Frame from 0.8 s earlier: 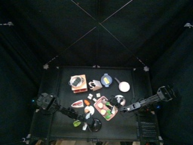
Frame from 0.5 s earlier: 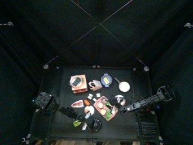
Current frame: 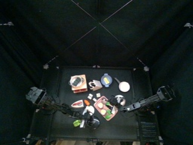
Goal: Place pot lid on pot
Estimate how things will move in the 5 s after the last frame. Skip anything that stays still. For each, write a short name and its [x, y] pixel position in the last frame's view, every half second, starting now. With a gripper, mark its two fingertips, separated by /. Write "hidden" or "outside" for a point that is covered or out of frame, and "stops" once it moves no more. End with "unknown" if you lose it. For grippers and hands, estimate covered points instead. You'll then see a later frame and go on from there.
black round pot lid: [93, 122] [90, 116] [86, 103] [82, 91] [78, 83] [77, 82] stops
left gripper: [93, 123]/[94, 121] [90, 117]/[91, 114] [86, 104]/[86, 102] [82, 92]/[81, 90] [78, 84]/[78, 82] [77, 83]/[76, 81] [76, 83]/[75, 80] stops

